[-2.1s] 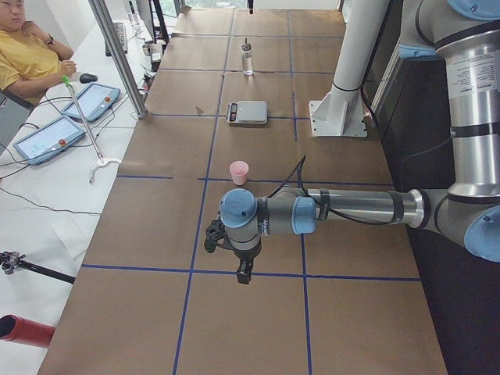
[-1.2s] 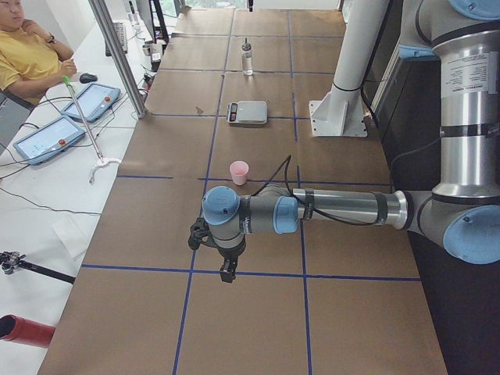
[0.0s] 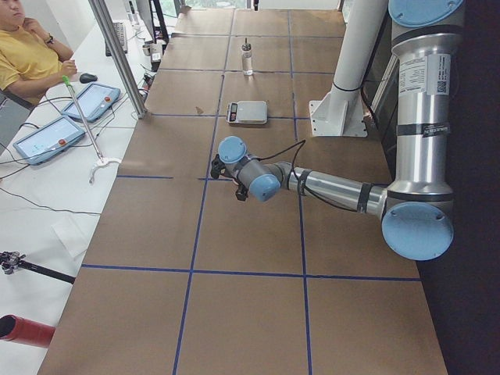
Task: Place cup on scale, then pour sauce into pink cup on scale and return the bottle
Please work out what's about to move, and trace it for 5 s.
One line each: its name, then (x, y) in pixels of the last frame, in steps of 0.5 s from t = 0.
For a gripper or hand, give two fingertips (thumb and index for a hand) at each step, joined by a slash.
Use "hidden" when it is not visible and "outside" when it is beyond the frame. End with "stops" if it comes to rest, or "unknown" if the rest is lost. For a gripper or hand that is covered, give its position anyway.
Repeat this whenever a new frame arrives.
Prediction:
pink cup: hidden hidden hidden hidden hidden hidden hidden (241, 115) (246, 107) (250, 102) (250, 102)
robot's left gripper: (246, 195)/(252, 174) (245, 189)/(249, 169) (241, 188)/(243, 168) (240, 188)/(242, 169) (241, 189)/(243, 171) (241, 185)/(242, 178) (235, 160)/(235, 159) (242, 119)/(242, 119) (249, 108)/(249, 107) (253, 107)/(253, 107) (254, 107)/(253, 99)

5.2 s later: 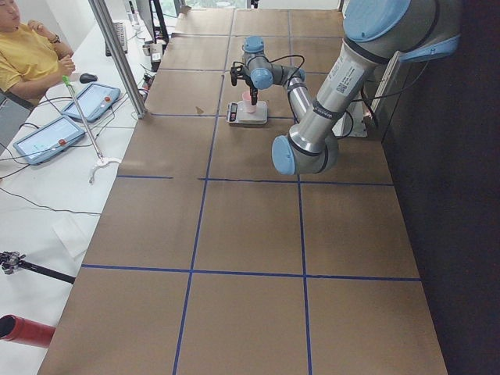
hand (person's right) on the left: (68, 55)/(73, 61) (59, 46)/(64, 51) (53, 39)/(57, 44) (53, 39)/(57, 44) (52, 39)/(57, 44) (50, 38)/(55, 42) (47, 36)/(52, 40) (43, 35)/(50, 39) (42, 33)/(48, 37) (43, 34)/(49, 38) (47, 39)/(53, 42)
hand (person's left) on the right: (31, 28)/(27, 23) (32, 30)/(28, 25) (32, 32)/(28, 27) (31, 34)/(27, 29) (31, 35)/(27, 30) (32, 37)/(28, 32) (33, 38)/(29, 34) stops
robot's left gripper: (254, 103)/(253, 93) (246, 100)/(246, 90) (230, 107)/(231, 97) (214, 118)/(216, 107) (208, 124)/(211, 113) (205, 134)/(210, 123) (203, 135)/(209, 125) (201, 134)/(207, 123) (199, 132)/(205, 122) stops
robot's right gripper: (256, 9)/(253, 6) (253, 20)/(250, 15) (259, 39)/(256, 34) (266, 58)/(265, 51) (260, 61)/(259, 54) (253, 60)/(252, 52) (249, 60)/(249, 51) (246, 62)/(247, 53) stops

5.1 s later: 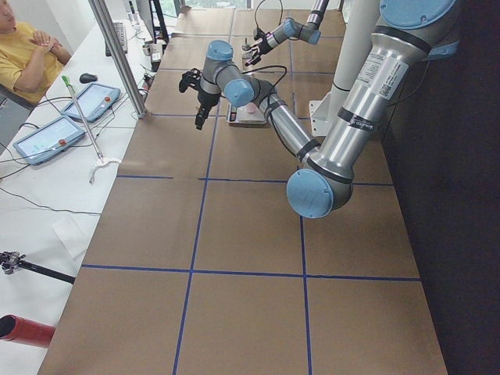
hand (person's right) on the left: (48, 40)/(54, 42) (47, 38)/(52, 42) (45, 37)/(50, 41) (44, 35)/(49, 39) stops
robot's left gripper: (199, 129)/(205, 119) (200, 128)/(205, 118) (200, 128)/(206, 117) (200, 128)/(206, 117) (200, 136)/(208, 126) (201, 144)/(209, 134) stops
robot's right gripper: (246, 65)/(246, 56) (244, 63)/(244, 57) (243, 64)/(242, 57) (240, 68)/(239, 60) (244, 73)/(243, 63) (250, 75)/(247, 63) (251, 73)/(248, 61) (250, 74)/(247, 62) (250, 72)/(247, 60) stops

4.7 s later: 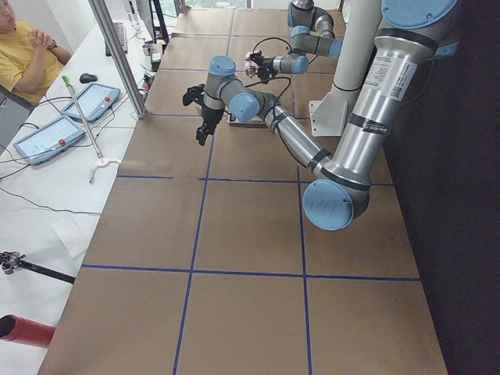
clear glass sauce bottle with metal spout: (251, 68) (250, 67) (249, 66) (249, 66) (249, 66) (246, 66) (246, 64) (248, 60) stops
robot's right gripper: (250, 70)/(246, 59) (250, 69)/(245, 59) (250, 66)/(245, 57) (250, 66)/(245, 56) (249, 65)/(244, 56) (246, 66)/(241, 55) (247, 67)/(243, 55) (249, 65)/(245, 53) (251, 60)/(247, 48) (248, 62)/(246, 51) (242, 64)/(243, 56)

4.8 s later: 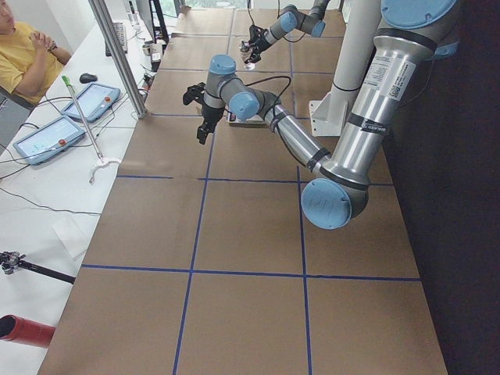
hand (person's right) on the left: (43, 35)/(49, 38) (46, 39)/(51, 42) (49, 57)/(54, 60) (51, 75)/(56, 81) (52, 76)/(56, 81) (52, 76)/(56, 81) (52, 75)/(56, 81) (52, 75)/(56, 81) (35, 61)/(37, 62) (17, 43)/(15, 40) (5, 33)/(1, 26)
hand (person's left) on the right: (34, 40)/(30, 36) (41, 43)/(37, 39) (58, 44)/(58, 42) (76, 46)/(81, 44) outside outside outside outside outside outside outside
robot's right gripper: (245, 63)/(244, 54) (241, 64)/(242, 57) (241, 63)/(242, 57) (242, 64)/(242, 57) (243, 65)/(243, 58) (243, 66)/(244, 59) (245, 66)/(246, 56) (251, 65)/(251, 55) (257, 66)/(256, 56) (261, 67)/(260, 57) (267, 66)/(266, 57)

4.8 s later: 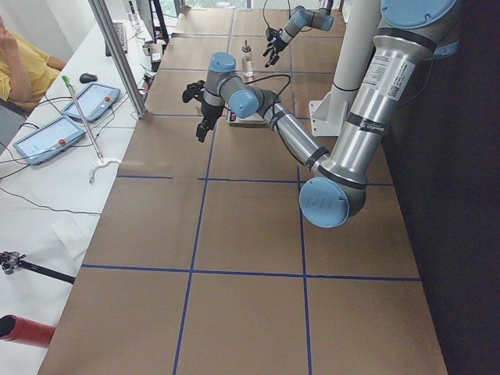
robot's left gripper: (201, 141)/(210, 130) (202, 143)/(211, 131) (204, 149)/(213, 137) (203, 177)/(216, 161) (199, 228)/(209, 205) (204, 248)/(213, 223) (205, 247)/(212, 222) (206, 255)/(213, 228) (203, 261)/(208, 234) stops
robot's right gripper: (265, 67)/(263, 57) (270, 64)/(268, 54) (266, 49)/(264, 41) (250, 28)/(249, 21) (239, 16)/(237, 9) (240, 13)/(240, 7) (240, 13)/(240, 7) (241, 13)/(240, 7) (239, 12)/(239, 6) stops

